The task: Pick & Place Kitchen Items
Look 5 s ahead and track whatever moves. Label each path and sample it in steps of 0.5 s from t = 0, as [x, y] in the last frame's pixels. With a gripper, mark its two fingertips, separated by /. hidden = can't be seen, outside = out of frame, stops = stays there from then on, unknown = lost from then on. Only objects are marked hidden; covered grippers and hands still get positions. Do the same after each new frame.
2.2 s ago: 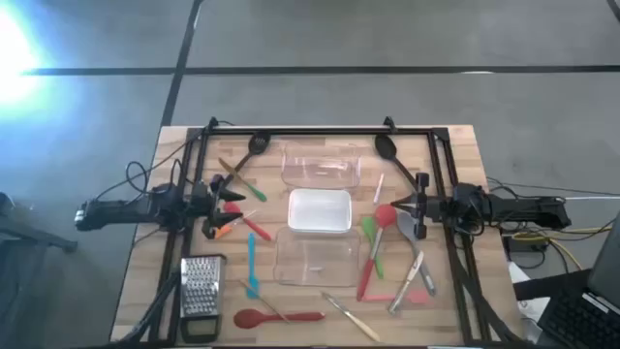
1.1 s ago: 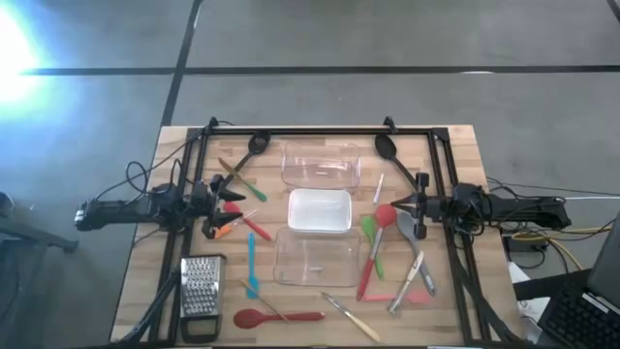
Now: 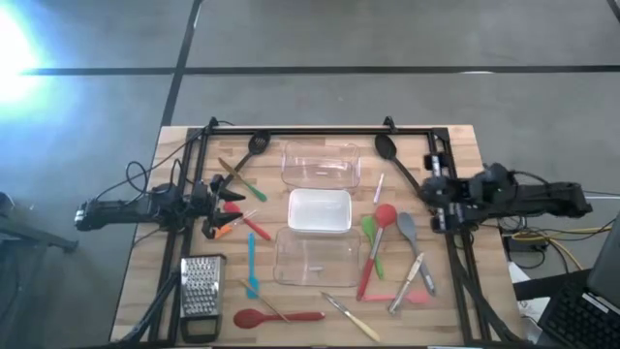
robot's right gripper: [412, 192]/[412, 192] [379, 178]/[379, 178] [382, 180]/[383, 180] [377, 180]/[377, 180] [395, 194]/[395, 194] [398, 239]/[397, 237] [406, 268]/[404, 259] [411, 286]/[407, 275] [407, 292]/[403, 283] [407, 287]/[404, 282] [409, 284]/[408, 282]

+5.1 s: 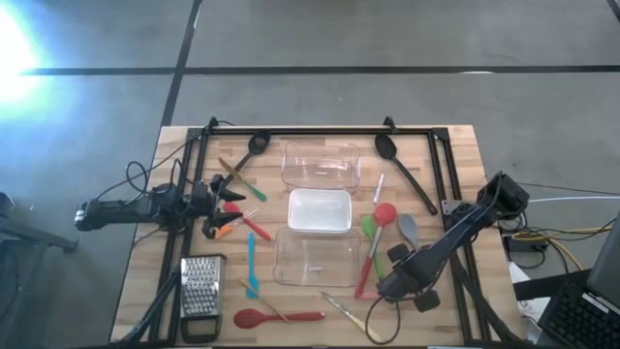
metal tongs: hidden hidden [365, 200] [342, 179] [324, 164] [323, 166] [327, 172] stops
robot's right gripper: [411, 282]/[410, 280] [400, 252]/[400, 250] [367, 210]/[367, 208] [339, 178]/[339, 176] [316, 162]/[317, 161] [319, 169]/[320, 167] [323, 172]/[324, 171] [326, 176]/[327, 174] [317, 175]/[319, 168] [299, 169]/[301, 163] [292, 169]/[294, 164]

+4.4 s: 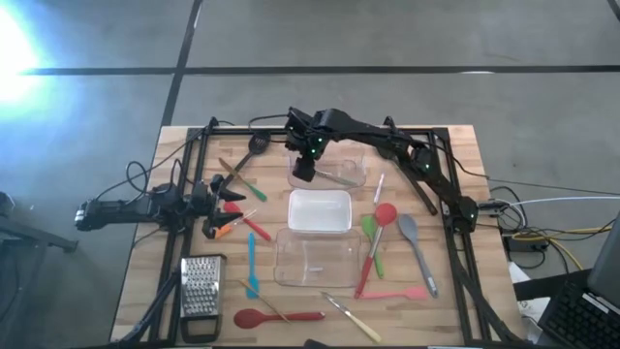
robot's right gripper: [300, 169]/[302, 163] [292, 168]/[294, 163] [289, 169]/[291, 165] [319, 168]/[320, 165] [351, 167]/[352, 164] [388, 199]/[389, 197] [420, 233]/[423, 231] [416, 253]/[422, 250] [411, 257]/[420, 253] [416, 250]/[423, 248] [420, 245]/[421, 244]

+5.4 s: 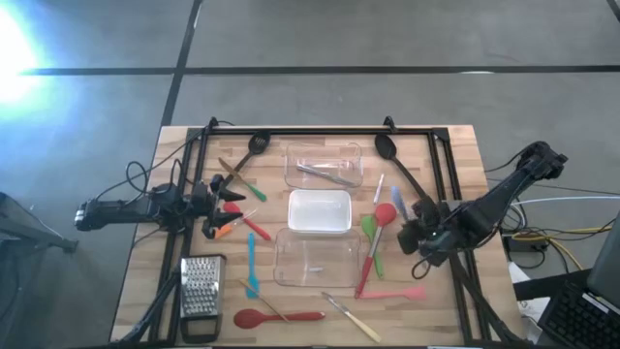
grey silicone spoon: [409, 224] [375, 218] [332, 229] [315, 239] [317, 243] [319, 249] [318, 254] [310, 260] [311, 261] stops
robot's right gripper: [402, 224]/[403, 223] [357, 214]/[357, 212] [315, 228]/[315, 226] [304, 242]/[304, 240] [311, 249]/[311, 247] [311, 253]/[311, 251] [313, 255]/[312, 254] [306, 261]/[306, 260] [312, 263]/[311, 261] [314, 264]/[313, 261] [314, 266]/[311, 255]

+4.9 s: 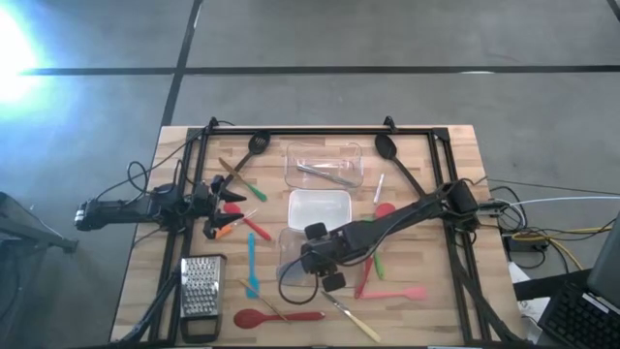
robot's right gripper: [313, 267]/[310, 257] [319, 258]/[317, 249] [349, 244]/[348, 238] [397, 258]/[400, 253] [404, 267]/[408, 261] [403, 271]/[409, 263] [404, 294]/[412, 284] [411, 299]/[422, 287] [409, 299]/[421, 286] [409, 297]/[420, 286] [418, 296]/[428, 284]

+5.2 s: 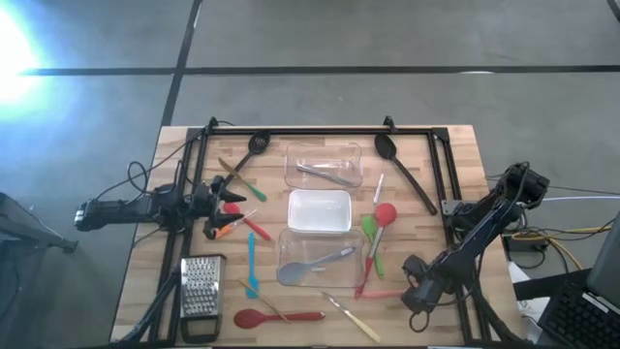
pink silicone spatula: [396, 293] [401, 285] [405, 278] [392, 256] [366, 213] [350, 203] [328, 213] [315, 209] [306, 203] [318, 205] [318, 206]
robot's right gripper: [416, 295]/[425, 285] [427, 301]/[428, 300] [432, 317]/[432, 317] [416, 273]/[416, 272] [382, 223]/[383, 223] [372, 222]/[372, 222] [352, 227]/[352, 227] [335, 220]/[335, 220] [325, 214]/[325, 214] [332, 217]/[333, 217] [336, 222]/[336, 222]

